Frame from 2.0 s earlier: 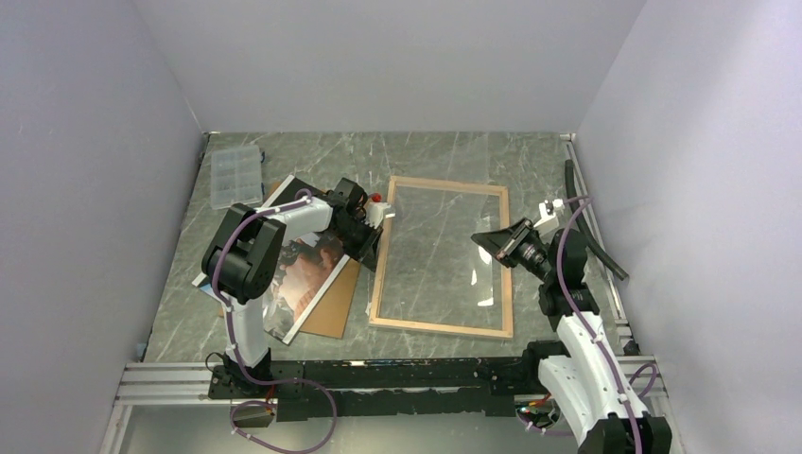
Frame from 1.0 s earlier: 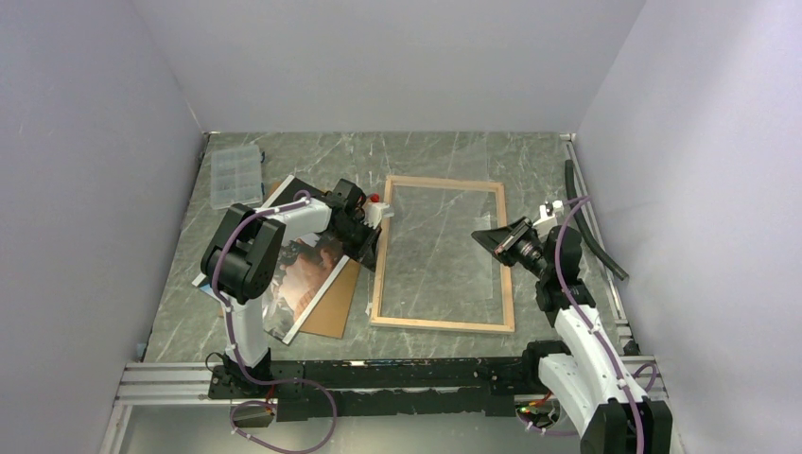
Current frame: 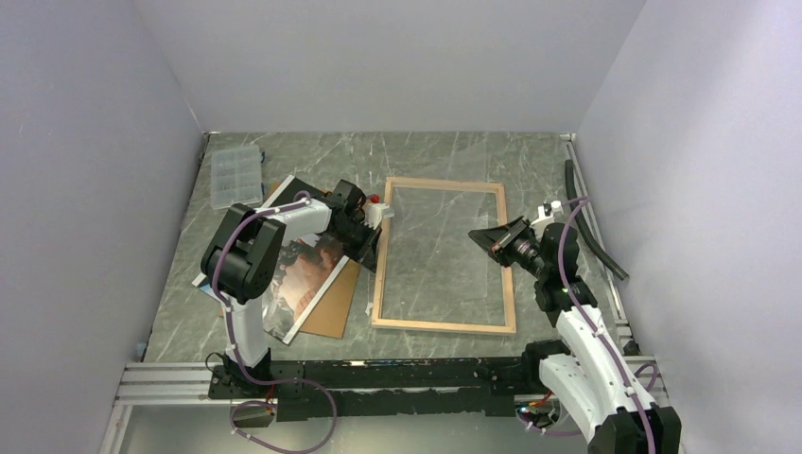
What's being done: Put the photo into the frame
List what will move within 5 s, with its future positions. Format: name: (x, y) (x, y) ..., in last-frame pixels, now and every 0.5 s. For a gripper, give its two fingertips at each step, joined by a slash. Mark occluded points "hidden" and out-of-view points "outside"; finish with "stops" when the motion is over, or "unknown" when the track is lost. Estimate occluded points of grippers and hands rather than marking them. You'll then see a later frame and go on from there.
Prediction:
robot's left gripper: (376, 270)/(376, 271) (376, 270)/(376, 270) (376, 270)/(376, 270) (376, 270)/(376, 270) (375, 270)/(376, 270) (375, 270)/(375, 270) (362, 262)/(365, 263) (359, 257)/(363, 259) (365, 261)/(368, 262) stops
robot's right gripper: (471, 232)/(471, 233) (475, 236)/(475, 237) (480, 246)/(480, 246) (480, 252)/(481, 252) (475, 246)/(475, 246) (465, 229)/(465, 229) (462, 231)/(462, 231) (471, 231)/(472, 231) (473, 230)/(473, 230) (479, 229)/(479, 229) (474, 233)/(474, 233)

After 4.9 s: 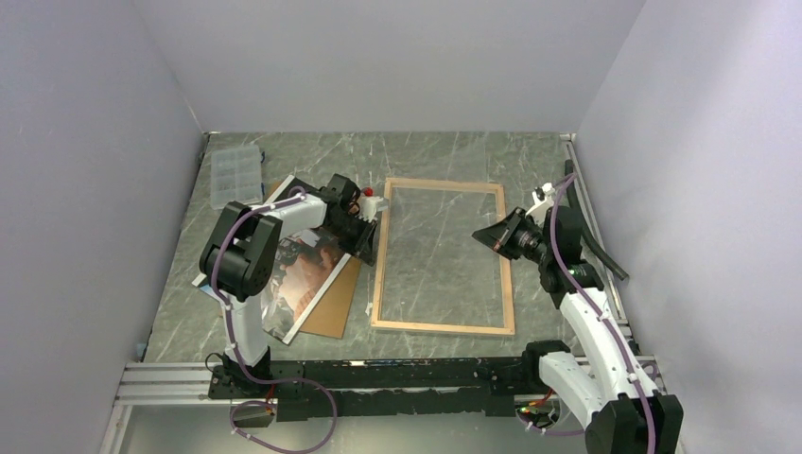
robot's right gripper: (475, 233)/(475, 233) (470, 233)/(470, 233) (474, 235)/(474, 235) (476, 235)/(476, 235) (471, 234)/(471, 234) (464, 234)/(465, 234) (467, 236)/(467, 236) (468, 235)/(468, 235) (471, 238)/(471, 238) (474, 244)/(474, 244) (478, 251)/(478, 251)

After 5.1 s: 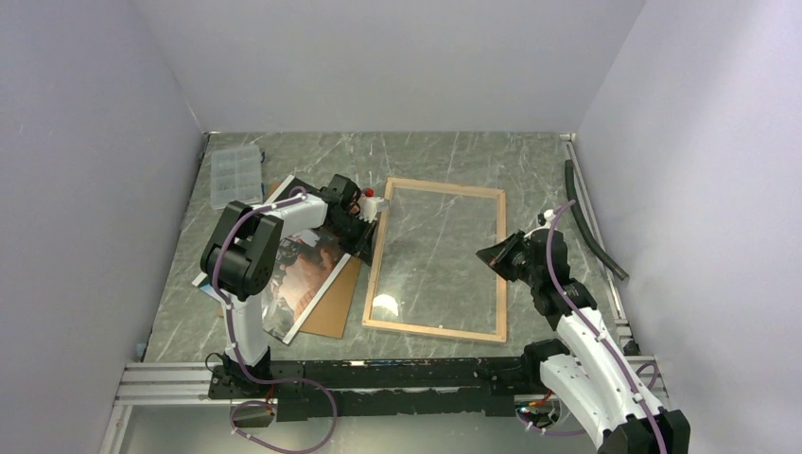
robot's left gripper: (372, 264)/(372, 264) (372, 264)/(372, 264) (372, 264)/(372, 264) (372, 264)/(372, 264) (372, 264)/(372, 264) (372, 264)/(372, 264) (369, 264)/(369, 264) (356, 237)/(359, 238) (285, 222)/(291, 223) (211, 242)/(217, 242) (198, 245)/(205, 245)
robot's right gripper: (479, 253)/(479, 253) (482, 265)/(483, 265) (481, 269)/(482, 270) (474, 269)/(492, 278) (476, 272)/(498, 282) (476, 275)/(500, 285) (479, 262)/(506, 273) (480, 255)/(507, 266) (455, 244)/(480, 252) (325, 258)/(352, 257) (330, 276)/(356, 276)

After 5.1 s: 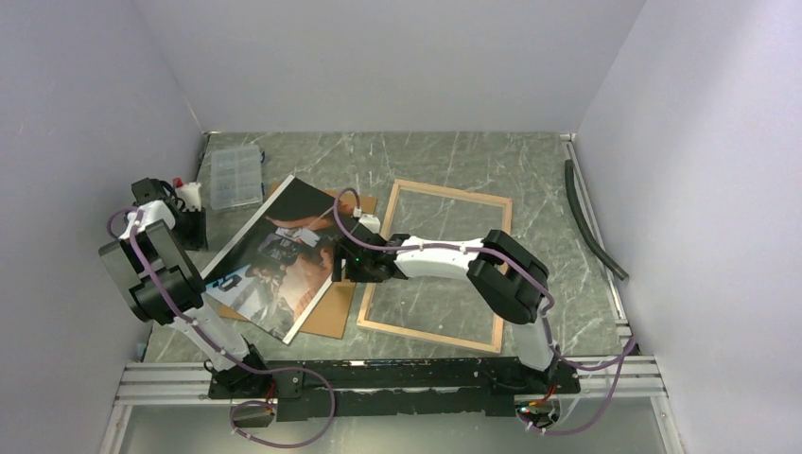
photo print with white back: (287, 256) (293, 257) (299, 259) (301, 260) (300, 259) (298, 258) (357, 239) (429, 218) (483, 205) (465, 225) (448, 245)
robot's left gripper: (200, 248)/(207, 248) (221, 257)/(227, 257) (230, 263)/(235, 263) (236, 262)/(241, 262) (237, 260)/(242, 261) (238, 260)/(242, 260) (238, 260)/(244, 260) (222, 236)/(231, 236) (225, 237)/(235, 237) stops
robot's right gripper: (334, 276)/(360, 277) (353, 264)/(379, 268) (354, 237)/(377, 245) (348, 233)/(367, 242) (344, 230)/(362, 238) (336, 235)/(348, 240) (351, 235)/(351, 235) (442, 157)/(442, 157) (489, 178)/(489, 178) (433, 233)/(433, 233) (403, 240)/(403, 240)

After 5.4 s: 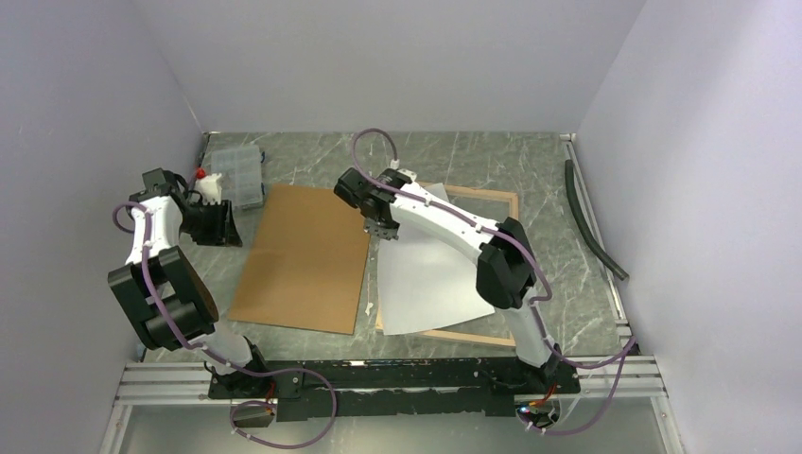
photo print with white back: (434, 262) (440, 259) (444, 257) (439, 255) (454, 260) stops
robot's left gripper: (231, 244)/(241, 243) (233, 244)/(244, 243) (234, 245)/(245, 245) (235, 248)/(246, 247) (235, 248)/(246, 247) (235, 248)/(247, 248) (234, 248)/(248, 248) (226, 246)/(249, 245) (214, 247)/(232, 246) (225, 259)/(238, 258) (243, 260)/(247, 260)
robot's right gripper: (387, 234)/(387, 234) (408, 231)/(408, 231) (419, 220)/(419, 220) (422, 212)/(422, 212) (424, 232)/(425, 232) (418, 231)/(424, 232) (411, 234)/(422, 235) (392, 234)/(425, 233) (333, 243)/(366, 243) (336, 254)/(368, 259) (336, 255)/(367, 264)

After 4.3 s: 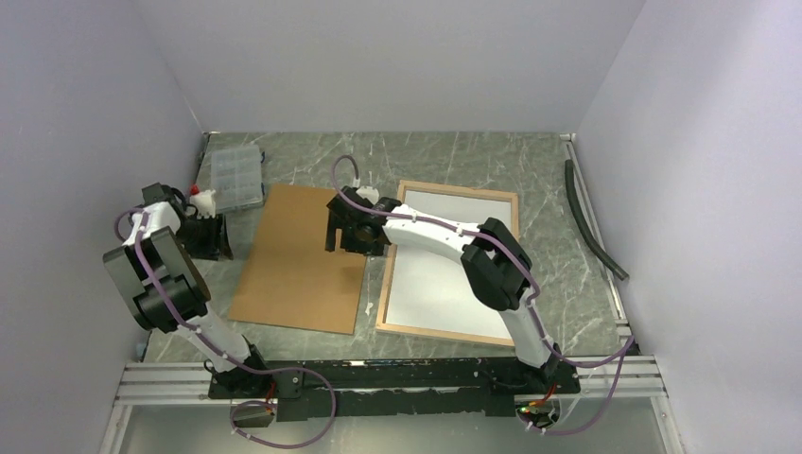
brown backing board: (307, 258) (307, 258) (307, 258) (300, 255) (294, 251) (291, 248) (308, 248) (323, 235) (340, 188) (321, 185) (300, 195)
robot's left gripper: (219, 258)/(233, 257) (239, 261)/(247, 261) (249, 259)/(252, 260) (251, 259)/(253, 260) (246, 254)/(247, 255) (260, 255)/(261, 255) (272, 261)/(274, 262) (267, 233)/(284, 239) (265, 210)/(284, 246) (274, 220)/(287, 254) (276, 224)/(276, 224)
robot's right gripper: (332, 249)/(365, 253) (340, 258)/(372, 265) (337, 251)/(365, 264) (337, 245)/(362, 261) (322, 237)/(340, 251) (297, 245)/(306, 252) (318, 240)/(325, 244) (347, 245)/(347, 245) (375, 175)/(375, 175) (351, 185)/(351, 185) (335, 192)/(335, 192)

